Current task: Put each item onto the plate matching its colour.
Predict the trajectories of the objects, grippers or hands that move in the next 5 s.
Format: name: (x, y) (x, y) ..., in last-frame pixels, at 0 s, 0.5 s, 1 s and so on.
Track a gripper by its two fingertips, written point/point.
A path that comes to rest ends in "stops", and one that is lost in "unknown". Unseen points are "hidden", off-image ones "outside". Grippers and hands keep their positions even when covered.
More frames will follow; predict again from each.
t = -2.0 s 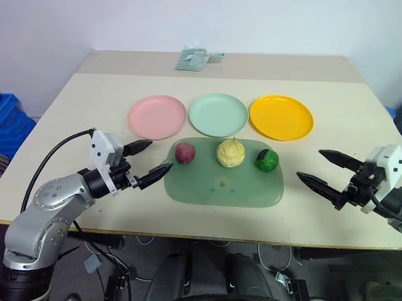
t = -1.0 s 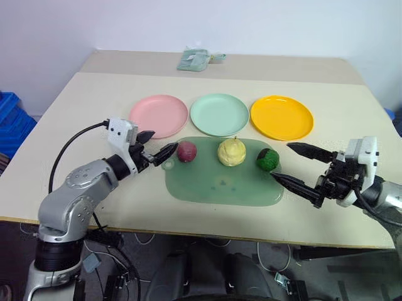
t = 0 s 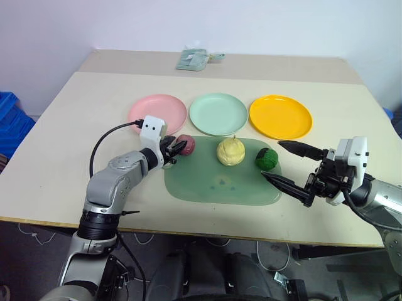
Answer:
dark red fruit: (185, 145) (184, 144) (183, 144) (187, 144) (183, 140) (161, 98) (143, 106) (144, 102) (150, 100) (151, 100) (147, 100)
yellow pear: (231, 152) (231, 152) (231, 152) (231, 152) (231, 152) (231, 152) (235, 152) (231, 152) (229, 151) (233, 144) (264, 102)
left gripper: (175, 137)/(187, 141) (175, 136)/(185, 139) (175, 135)/(182, 138) (165, 134)/(187, 139) (173, 137)/(189, 141) (151, 101)/(168, 101) (136, 105)/(166, 107) (184, 122)/(204, 136) (168, 157)/(176, 188) (168, 162)/(177, 195) (168, 156)/(181, 188)
right gripper: (278, 142)/(261, 172) (275, 141)/(258, 171) (272, 140)/(256, 170) (273, 139)/(256, 169) (273, 139)/(256, 168) (271, 138)/(253, 167) (272, 135)/(254, 165) (260, 132)/(241, 160) (233, 133)/(215, 154) (236, 131)/(219, 147) (268, 93)/(250, 104)

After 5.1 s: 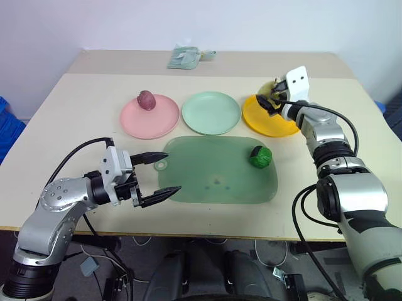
dark red fruit: (146, 100) (152, 99) (152, 99) (153, 99) (154, 98) (156, 97) (160, 97) (156, 97) (153, 97) stops
yellow pear: (271, 94) (274, 111) (276, 111) (277, 111) (279, 111) (280, 111) (285, 112) (281, 110) (278, 110) stops
green fruit with black patch: (261, 157) (264, 156) (264, 156) (265, 156) (266, 156) (268, 156) (272, 157) (269, 154) (271, 150) (249, 131) (230, 123)
left gripper: (168, 155)/(182, 187) (180, 131)/(197, 160) (222, 125)/(233, 150) (238, 130)/(247, 155) (250, 138)/(258, 162) (244, 146)/(251, 171) (168, 161)/(171, 193) (166, 184)/(170, 228) (175, 178)/(182, 219) (170, 167)/(184, 201) (163, 158)/(182, 186)
right gripper: (274, 86)/(256, 95) (293, 77)/(268, 87) (341, 135)/(313, 156) (347, 150)/(315, 170) (342, 154)/(310, 175) (328, 155)/(297, 175) (278, 141)/(253, 157) (280, 139)/(258, 154) (280, 150)/(261, 156) (268, 130)/(250, 138) (261, 117)/(244, 129)

